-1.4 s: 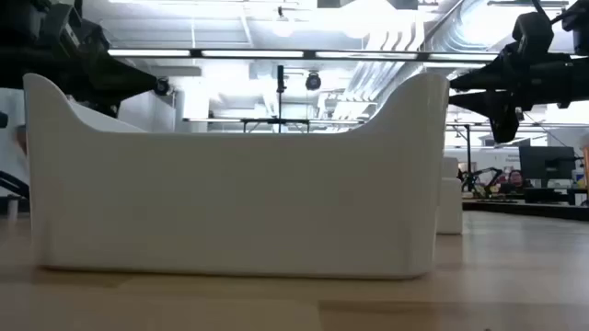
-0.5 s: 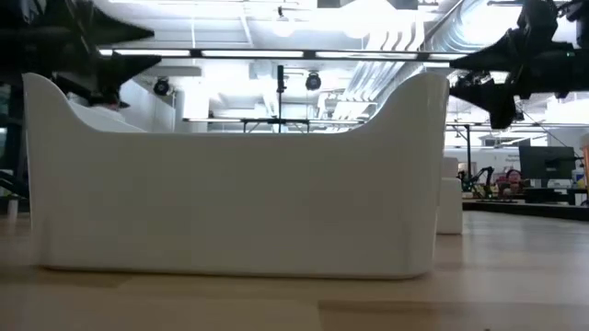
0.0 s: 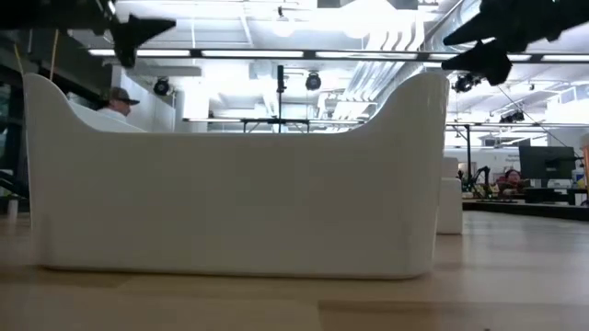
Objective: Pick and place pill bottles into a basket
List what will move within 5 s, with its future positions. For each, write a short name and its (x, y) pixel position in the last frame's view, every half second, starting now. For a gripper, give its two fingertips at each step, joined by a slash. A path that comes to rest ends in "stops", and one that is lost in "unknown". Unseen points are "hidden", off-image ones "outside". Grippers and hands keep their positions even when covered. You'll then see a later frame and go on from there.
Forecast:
robot's left gripper: (177, 18)/outside (179, 5)/outside (196, 30)/outside stops
robot's right gripper: (440, 43)/(438, 65) (411, 34)/(408, 56) (390, 68)/(386, 85) (372, 103)/(371, 115) (371, 142)/(365, 150) (371, 162)/(361, 166) (374, 184)/(363, 185) (371, 190)/(361, 189) (372, 201)/(363, 200) (372, 202)/(365, 200) (375, 202)/(370, 201)

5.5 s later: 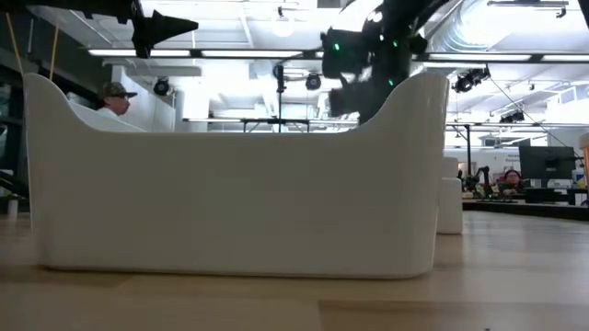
orange pill bottle: hidden (352, 111) (333, 49) (332, 31) (329, 60) (326, 118) (329, 150) (327, 175) (329, 175) hidden hidden
robot's left gripper: (198, 26)/outside (197, 28)/outside (197, 31)/outside (196, 37)/outside stops
robot's right gripper: (370, 177)/(367, 179) (346, 112)/(345, 120) (324, 45)/(328, 64) (325, 21)/(327, 51) (315, 56)/(317, 87) (313, 112)/(314, 131) (325, 148)/(316, 159) (323, 170)/(314, 174) (330, 169)/(317, 175) (335, 167)/(319, 175) (343, 164)/(326, 176)

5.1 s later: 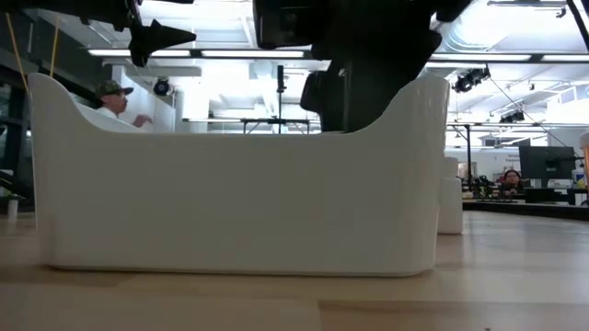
white plastic basket: (239, 183) (242, 182) (244, 182) (244, 182) (246, 182) (251, 182) (257, 183) (264, 184) stops
robot's left gripper: (196, 37)/outside (196, 37)/outside (196, 38)/outside (174, 43)/(170, 32) (154, 53)/(152, 51) (152, 55)/(150, 53) (152, 66)/(150, 64) (146, 59)/(143, 57) (151, 65)/(148, 63) (150, 70)/(147, 68) (154, 81)/(151, 78)
robot's right gripper: (347, 161)/(328, 176) (335, 162)/(324, 178) (333, 164)/(321, 178) (338, 166)/(324, 179) (337, 167)/(324, 179) (346, 158)/(330, 182) (316, 120)/(309, 144) (291, 14)/(302, 46) outside/(337, 17) (381, 21)/(377, 49) (433, 117)/(416, 133)

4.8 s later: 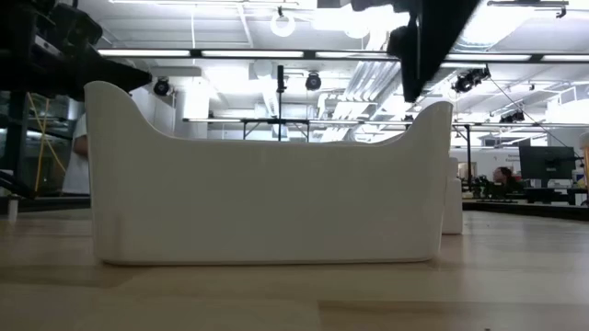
white pill bottle: (443, 196) (443, 196) (443, 196) (444, 196) (446, 196) (447, 196) hidden (350, 61) (350, 84) (360, 139) (368, 177)
robot's right gripper: (422, 85)/(408, 106) (445, 169)/(429, 173) (430, 188)/(420, 189) (428, 188)/(420, 190) (437, 190)/(427, 191) (437, 184)/(431, 185) (371, 95)/(372, 104) (335, 25)/(338, 47) (332, 42)/(333, 69) (343, 107)/(342, 123) (346, 141)/(343, 151)

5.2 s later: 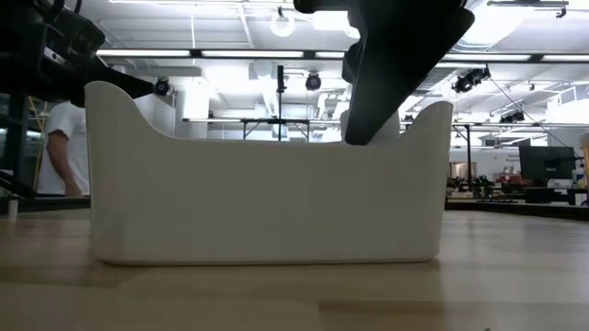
white pill bottle: hidden hidden hidden hidden hidden hidden hidden hidden hidden (289, 130) (258, 62)
robot's right gripper: (350, 142)/(345, 152) (351, 118)/(345, 142) (303, 40)/(308, 62) (286, 38)/(294, 53) (301, 89)/(306, 97) (314, 157)/(312, 160) (321, 187)/(318, 187) (317, 185)/(315, 185) (320, 185)/(319, 185) (284, 114)/(287, 118) (250, 34)/(256, 49)

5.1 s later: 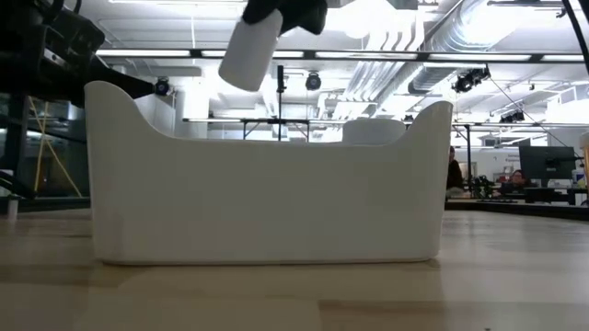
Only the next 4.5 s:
white pill bottle: (251, 49) (257, 35) (272, 23) (283, 64) (293, 118) (303, 173) (297, 180) (292, 186) stops
robot's right gripper: (248, 25)/(254, 42) (253, 6)/(259, 27) outside/(278, 5) (268, 34)/(271, 62) (284, 121)/(285, 134) (295, 143)/(294, 152) (282, 139)/(281, 150) (281, 137)/(281, 150) (263, 105)/(266, 131) (256, 92)/(261, 119)

